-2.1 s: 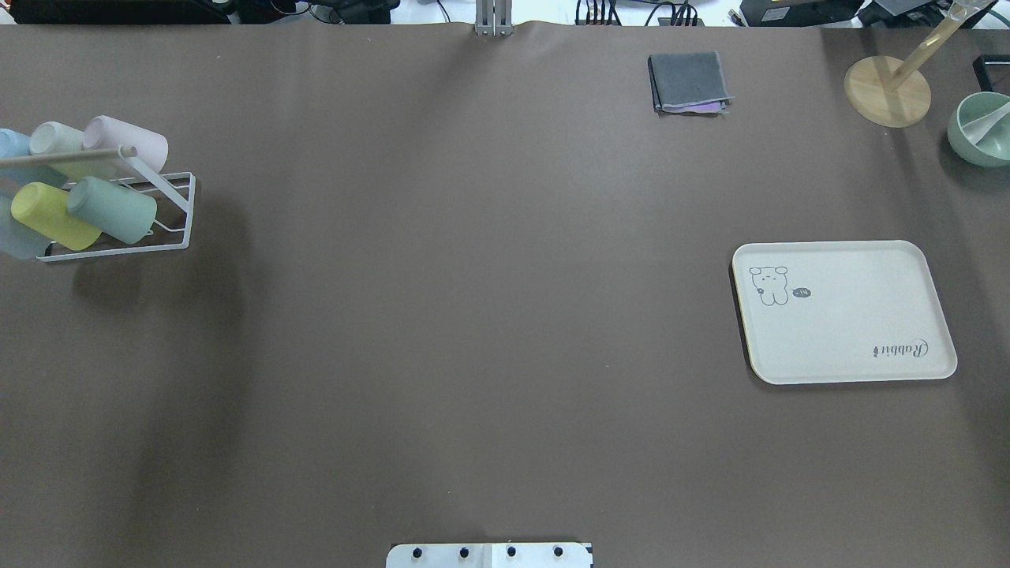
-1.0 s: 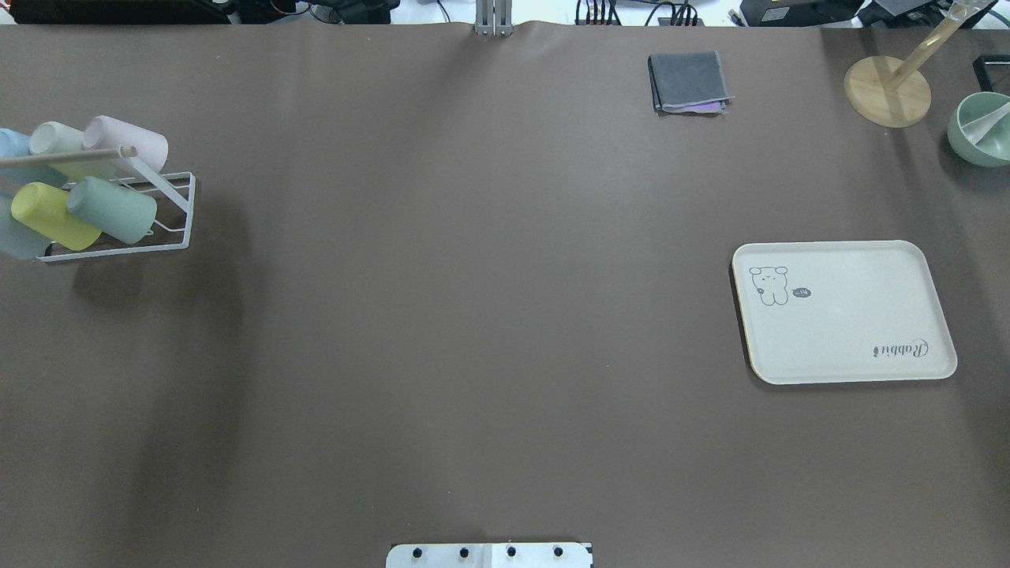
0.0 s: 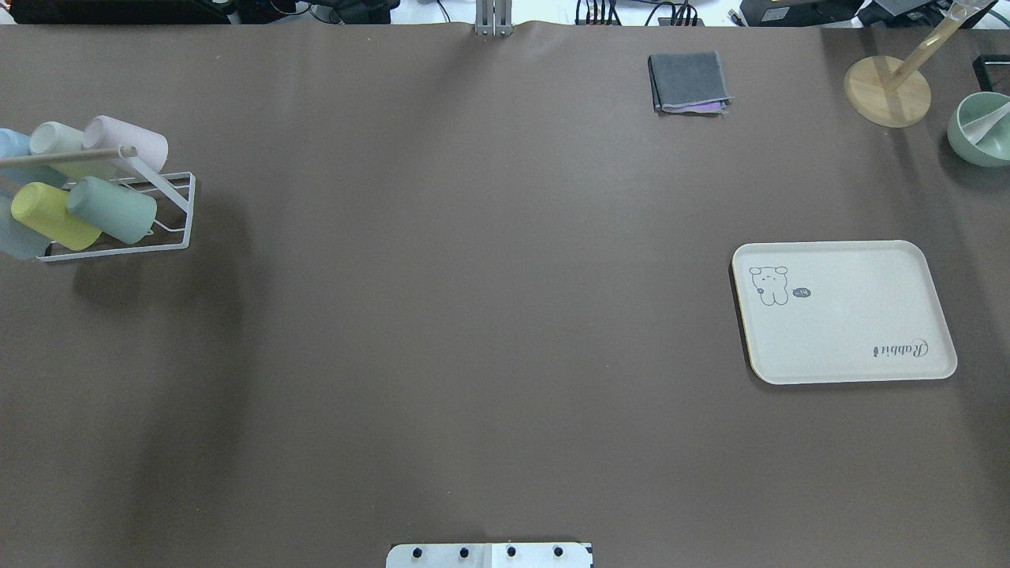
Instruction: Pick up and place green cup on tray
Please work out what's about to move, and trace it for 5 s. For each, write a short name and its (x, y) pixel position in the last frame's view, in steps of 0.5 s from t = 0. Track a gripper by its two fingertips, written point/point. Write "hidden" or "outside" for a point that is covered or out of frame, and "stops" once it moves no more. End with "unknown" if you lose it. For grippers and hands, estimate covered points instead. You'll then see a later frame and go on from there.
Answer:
robot's left gripper: outside outside outside outside outside outside (10, 173)/(38, 246) (54, 141)/(53, 214) (101, 151)/(84, 216) (124, 173)/(101, 233) (130, 188)/(106, 246)
robot's right gripper: outside outside outside outside (999, 206)/outside (983, 213)/outside (931, 235)/(990, 235) (912, 254)/(966, 254) (914, 289)/(964, 287) (913, 302)/(961, 301) (916, 308)/(948, 307)

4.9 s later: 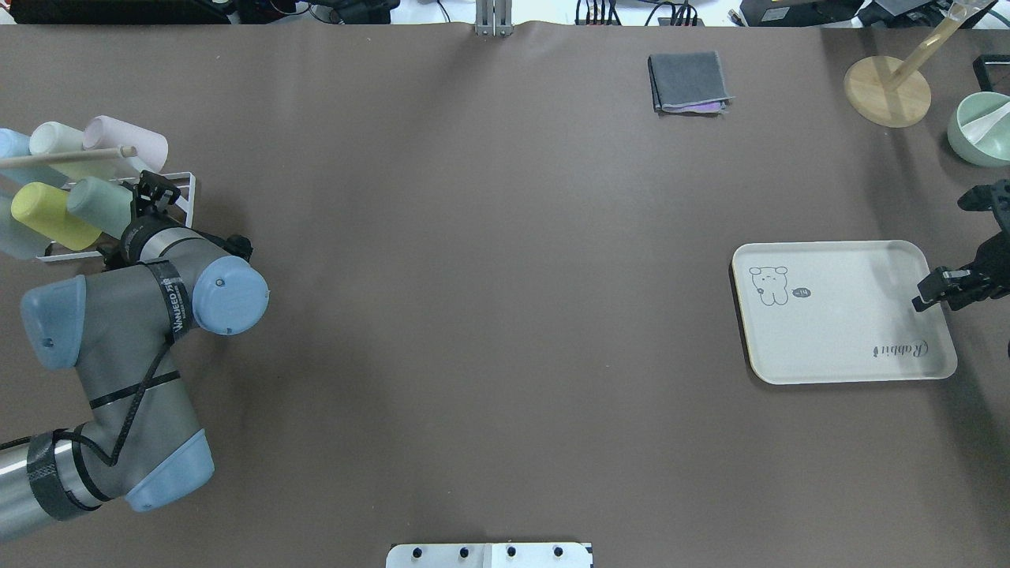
green cup: (112, 210) (112, 210) (112, 210) (112, 210) (112, 210) (110, 209) (107, 207) (100, 202) (80, 192) (47, 182) (42, 159)
white rabbit-print tray: (843, 312) (843, 312) (842, 312) (833, 312) (766, 279) (646, 265) (507, 290) (480, 306) stops
robot's left gripper: (130, 187)/(105, 245) (140, 193)/(116, 248) (145, 195)/(121, 250) (154, 196)/(128, 248) (152, 193)/(125, 244) (144, 192)/(119, 241) (141, 196)/(122, 235) (138, 193)/(122, 228) (113, 180)/(98, 217) (82, 170)/(65, 209) (69, 144)/(53, 187)
robot's right gripper: (915, 308)/(948, 306) (919, 311)/(949, 310) (925, 313)/(941, 313) (928, 311)/(931, 311) (874, 277)/(876, 277) (725, 249)/(727, 249) (607, 283)/(610, 283) (575, 303)/(577, 303) (571, 304)/(574, 304) (573, 304)/(576, 304) (565, 293)/(600, 298)

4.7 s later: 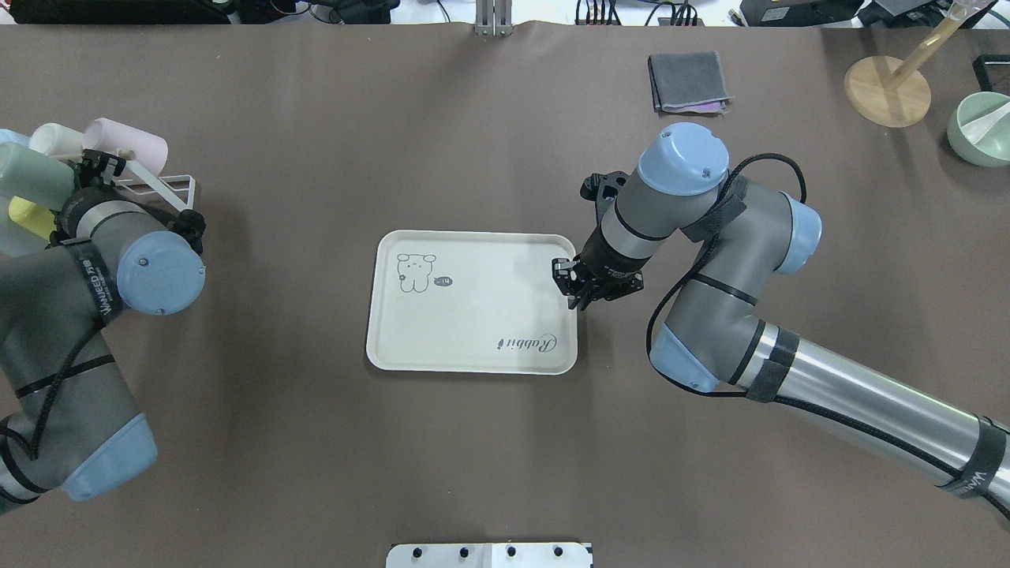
green cup: (36, 178) (45, 149) (121, 131) (187, 120) (267, 153) (358, 200) (446, 247) (461, 257) (477, 268) stops
robot's left gripper: (74, 165)/(57, 205) (86, 135)/(72, 179) (172, 121)/(164, 167) (242, 112)/(235, 157) (320, 147)/(316, 191) (387, 177)/(390, 223) (463, 224)/(471, 269) (511, 244)/(522, 286) (497, 249)/(508, 288) (484, 243)/(498, 279) (488, 252)/(503, 286)
robot's right gripper: (572, 305)/(576, 306) (588, 275)/(633, 282) (795, 213)/(851, 217) outside outside outside stops

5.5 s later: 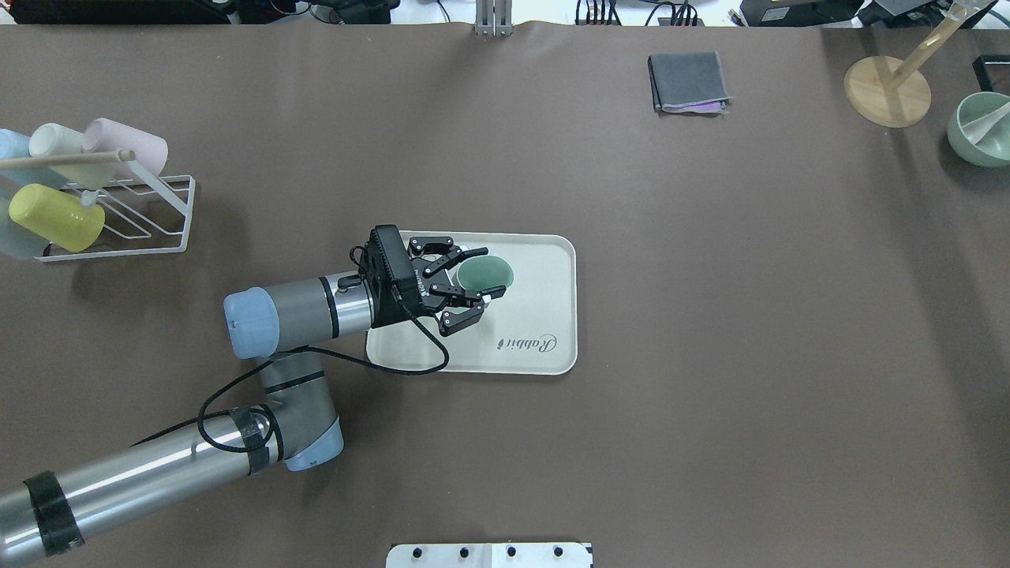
green cup: (483, 278) (473, 280) (465, 283) (461, 286) stops
robot's left gripper: (489, 256)/(504, 290) (488, 257)/(504, 291) (477, 249)/(501, 299) (484, 242)/(508, 294) (499, 213)/(529, 265) (469, 157)/(502, 214) (380, 115)/(416, 173) (279, 45)/(316, 110) (135, 14)/(182, 74) outside/(13, 96) outside

